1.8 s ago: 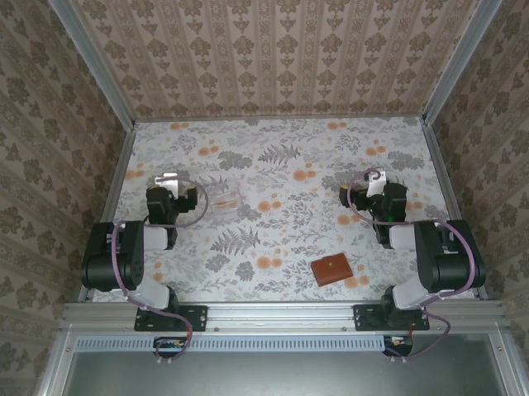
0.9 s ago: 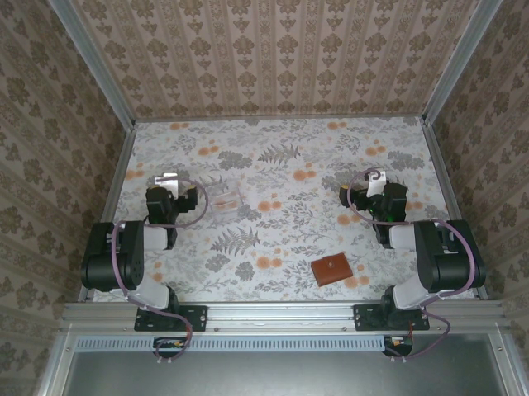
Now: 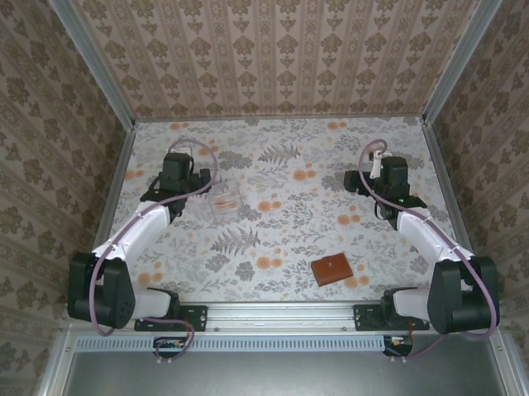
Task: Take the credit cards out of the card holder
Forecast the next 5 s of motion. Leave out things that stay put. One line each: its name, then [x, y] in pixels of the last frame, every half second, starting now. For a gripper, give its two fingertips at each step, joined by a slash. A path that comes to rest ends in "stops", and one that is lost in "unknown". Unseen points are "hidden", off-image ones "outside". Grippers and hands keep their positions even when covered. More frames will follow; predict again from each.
clear acrylic card stand: [225, 203] [225, 203] [227, 202] [230, 200] [246, 201] [271, 201] [277, 199] stops
robot's left gripper: [174, 176]/[202, 174] [191, 199]/[204, 194] [200, 195]/[207, 192] [206, 194]/[208, 194] [225, 188]/[225, 188] [261, 189]/[261, 189] [260, 186]/[261, 186] [258, 187]/[263, 187] [248, 178]/[255, 178] [203, 187]/[214, 188] [186, 194]/[199, 195]
robot's right gripper: [350, 174]/[374, 176] [351, 184]/[375, 187] [351, 185]/[375, 187] [351, 186]/[376, 188] [352, 185]/[376, 187] [352, 185]/[376, 187] [352, 185]/[376, 187] [351, 184]/[376, 186] [335, 198]/[360, 210] [328, 239]/[348, 265] [329, 253]/[342, 282]

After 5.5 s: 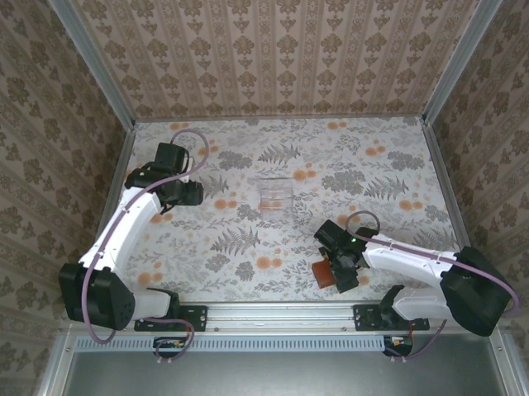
brown leather card holder: [331, 269] [318, 264] [296, 255] [282, 252] stops
robot's left gripper: [183, 195]/[197, 196] [182, 195]/[196, 195] [182, 195]/[196, 195] [182, 196]/[196, 196] [193, 197]/[207, 198] [245, 225]/[256, 225] [270, 248]/[280, 248] [272, 249]/[282, 249] [275, 253]/[280, 253] [277, 252]/[277, 252] [280, 253]/[280, 253]
robot's right gripper: [327, 259]/[339, 283] [319, 250]/[333, 268] [289, 244]/[311, 249] [270, 252]/[293, 251] [266, 248]/[293, 248] [285, 245]/[303, 249] [292, 244]/[306, 249] [299, 245]/[311, 250] [296, 245]/[308, 251] [290, 253]/[300, 257] [287, 253]/[295, 256]

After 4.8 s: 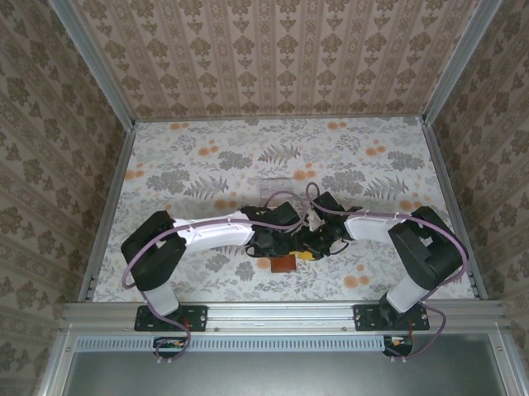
robot's left gripper: [279, 253]/[279, 253] [277, 252]/[277, 252] [261, 253]/[264, 253] [258, 254]/[260, 254] [255, 258]/[255, 258] [256, 258]/[256, 258] [255, 258]/[255, 258] [255, 259]/[255, 259] [254, 260]/[254, 260] [250, 256]/[250, 256] [243, 254]/[243, 254]
robot's right gripper: [288, 253]/[298, 257] [288, 254]/[292, 256] [289, 252]/[294, 254] [289, 252]/[298, 254] [277, 248]/[305, 246] [271, 255]/[300, 248] [271, 256]/[300, 248] [273, 253]/[301, 245] [282, 246]/[300, 242] [297, 247]/[309, 245] [298, 249]/[321, 245]

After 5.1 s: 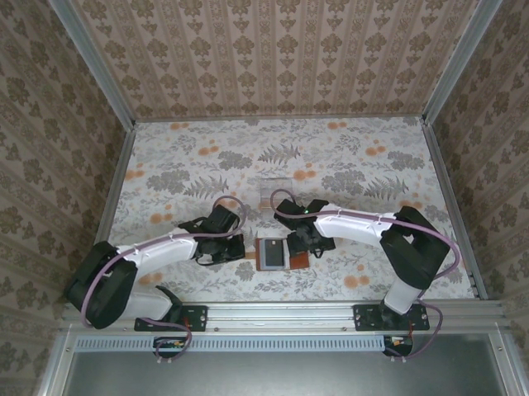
robot's left gripper: [242, 254]/[242, 254] [240, 256]/[241, 256] [237, 248]/[241, 247] [254, 244]/[257, 244] [263, 248]/[267, 247] [261, 251]/[264, 250] [261, 251]/[263, 250] [262, 250]/[263, 250] [262, 251]/[263, 250] [261, 250]/[263, 250] [257, 251]/[261, 251]
robot's right gripper: [299, 251]/[323, 245] [298, 251]/[324, 245] [296, 247]/[322, 243] [294, 241]/[309, 240] [279, 246]/[285, 246] [284, 251]/[290, 252] [276, 250]/[280, 251] [275, 251]/[279, 252] [274, 252]/[278, 253] [279, 252]/[284, 253] [278, 249]/[283, 250]

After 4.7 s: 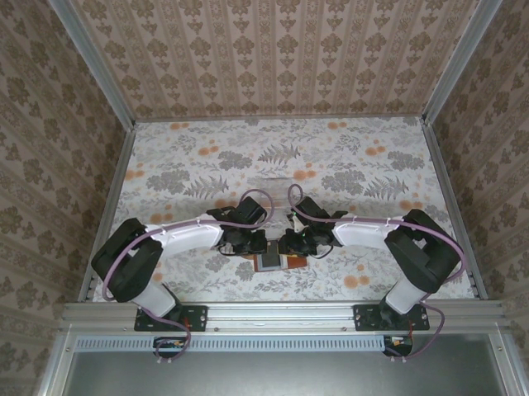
black credit card: [270, 253] [271, 253] [271, 253] [272, 253] [274, 253] [274, 252] [274, 252] [274, 252] [274, 252] [280, 251] [284, 251]
robot's right gripper: [280, 252]/[285, 253] [276, 247]/[281, 248] [274, 248]/[279, 249] [273, 248]/[277, 249] [275, 247]/[281, 248] [274, 243]/[281, 244] [280, 246]/[287, 247] [278, 249]/[283, 250] [280, 250]/[281, 250] [285, 247]/[285, 247] [294, 248]/[295, 248]

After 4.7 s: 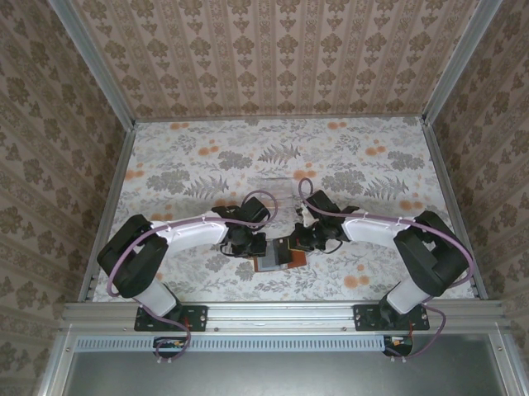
black credit card: [283, 251] [284, 250] [286, 250] [285, 238] [284, 223] [283, 207] [280, 197] [279, 199] [281, 205] [279, 210] [279, 210]
robot's left gripper: [258, 254]/[261, 254] [258, 254]/[261, 254] [258, 254]/[261, 254] [258, 254]/[261, 254] [258, 252]/[262, 252] [251, 249]/[256, 249] [245, 247]/[249, 246] [241, 245]/[246, 243] stops
robot's right gripper: [290, 247]/[291, 247] [296, 247]/[296, 247] [293, 246]/[295, 247] [289, 248]/[290, 248] [293, 236]/[293, 236] [288, 206]/[288, 206] [283, 194]/[283, 193] [281, 196]/[281, 196] [282, 205]/[282, 205] [280, 210]/[280, 207] [280, 200]/[281, 197]

